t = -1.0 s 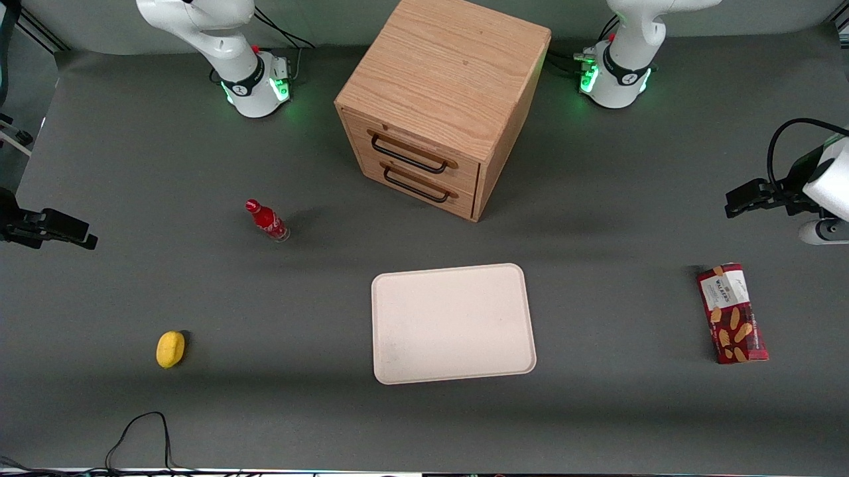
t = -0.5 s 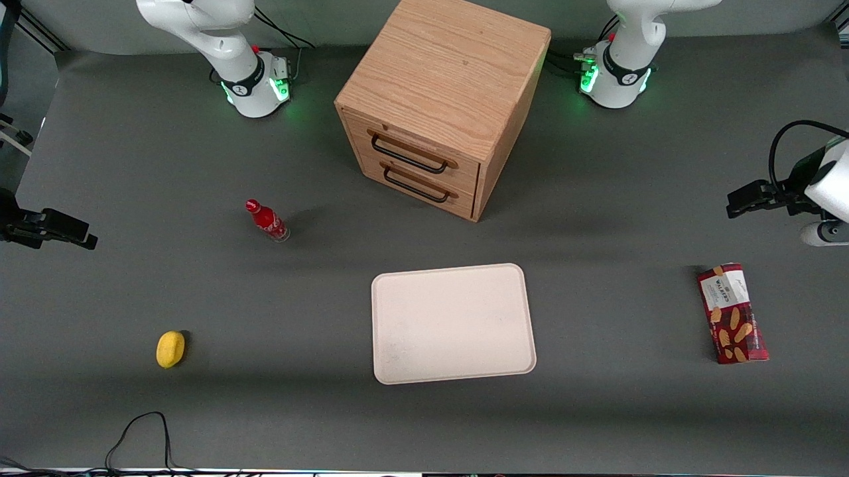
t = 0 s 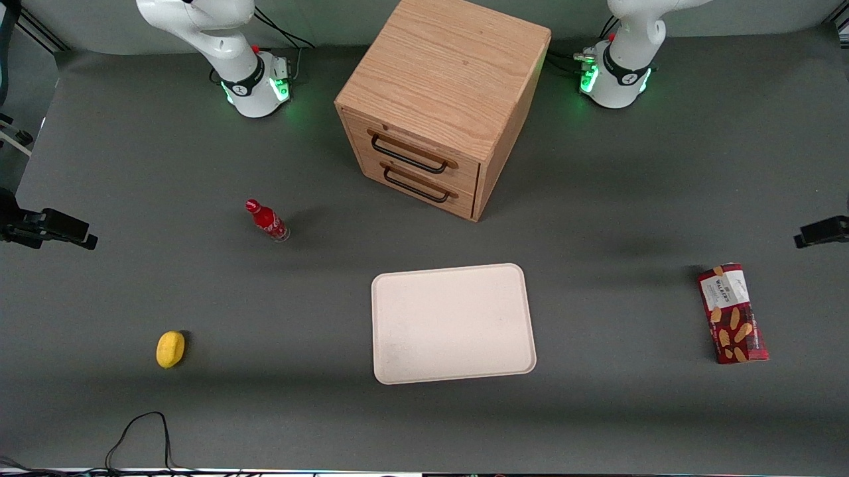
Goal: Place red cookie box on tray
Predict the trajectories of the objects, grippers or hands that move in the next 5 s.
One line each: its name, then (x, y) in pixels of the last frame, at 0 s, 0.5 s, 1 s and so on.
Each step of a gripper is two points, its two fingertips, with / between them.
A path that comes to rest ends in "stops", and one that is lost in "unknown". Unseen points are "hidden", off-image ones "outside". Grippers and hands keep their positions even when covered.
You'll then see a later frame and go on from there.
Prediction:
red cookie box: (732, 314) (732, 314) (732, 314) (732, 314) (732, 314) (735, 313) (751, 308) (783, 293) (814, 266) (747, 262) (595, 257)
gripper: (801, 244)/outside (818, 283)/outside (773, 306)/(822, 305) (738, 332)/(779, 331) (720, 327)/(759, 326) (729, 324)/(753, 324) (739, 323)/(741, 323) (791, 305)/(793, 305) (846, 270)/(848, 270) (750, 281)/(753, 281) (561, 268)/(564, 268)

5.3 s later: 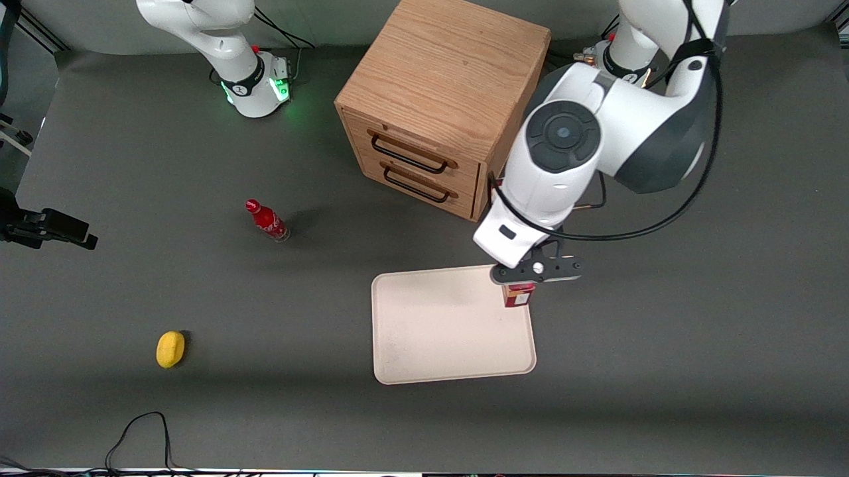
red cookie box: (519, 254) (516, 280) (513, 304) (513, 309) stops
gripper: (512, 252)/(514, 252) (516, 286)/(518, 286) (513, 313)/(515, 313) (512, 319)/(514, 319) (508, 315)/(537, 311) (539, 268)/(588, 255) (632, 241)/(686, 229) (698, 231)/(753, 227) (720, 241)/(774, 238) (715, 233)/(768, 230) (715, 224)/(769, 220)

